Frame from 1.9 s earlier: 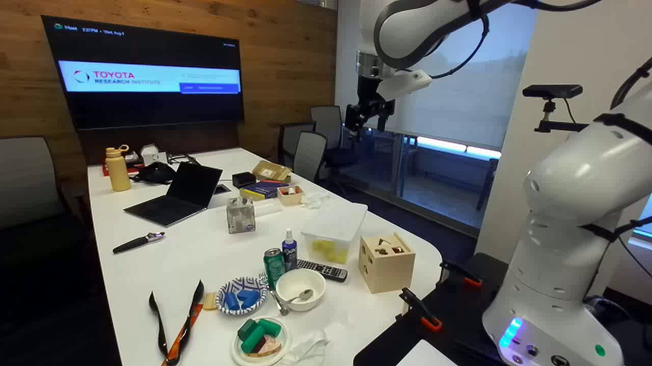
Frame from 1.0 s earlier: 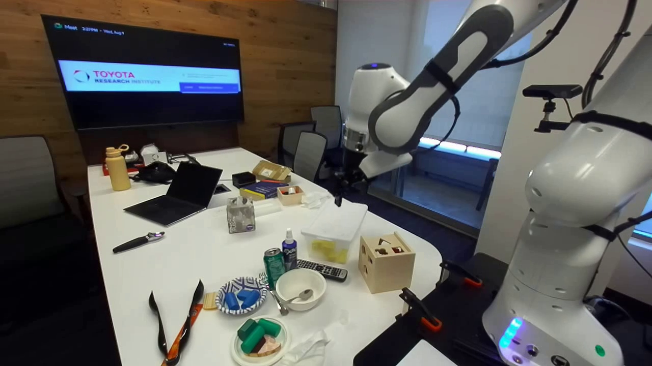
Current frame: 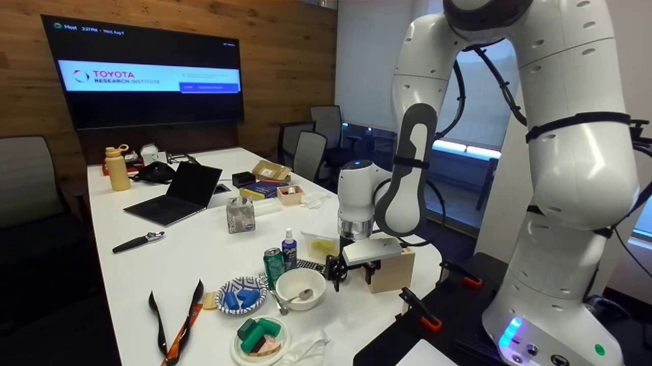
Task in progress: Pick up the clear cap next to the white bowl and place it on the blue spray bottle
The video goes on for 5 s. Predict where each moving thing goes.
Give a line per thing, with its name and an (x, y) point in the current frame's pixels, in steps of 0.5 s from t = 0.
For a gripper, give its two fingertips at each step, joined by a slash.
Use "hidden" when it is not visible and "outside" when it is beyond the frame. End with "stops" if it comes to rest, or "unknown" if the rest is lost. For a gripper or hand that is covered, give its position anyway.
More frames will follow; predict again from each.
clear plastic cap: (342, 319) (342, 319) (342, 319) (341, 320) (321, 277) (299, 230) (293, 227) (289, 227) stops
gripper: (366, 282)/(337, 289) (358, 307)/(330, 315) (351, 318)/(335, 322) (345, 320)/(337, 322) (338, 286)/(331, 289) (303, 229)/(297, 232) (288, 225)/(282, 227) stops

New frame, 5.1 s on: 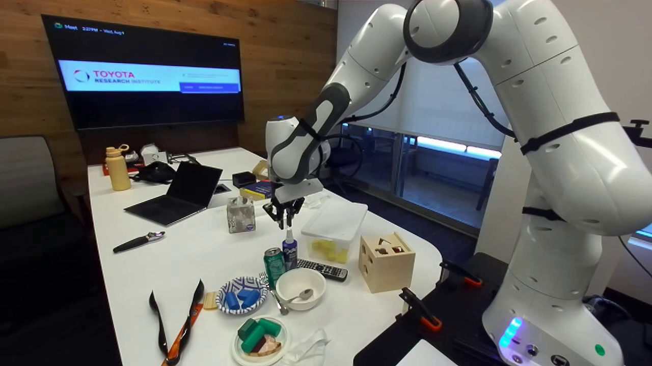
gripper: (288, 225)/(282, 227) (295, 227)/(289, 229) (296, 227)/(290, 230) (295, 227)/(289, 229) (295, 226)/(288, 228) (295, 230)/(289, 232) (292, 231)/(286, 233) (293, 232)/(287, 234) (293, 233)/(286, 234) (297, 238)/(286, 241) (303, 240)/(279, 247)

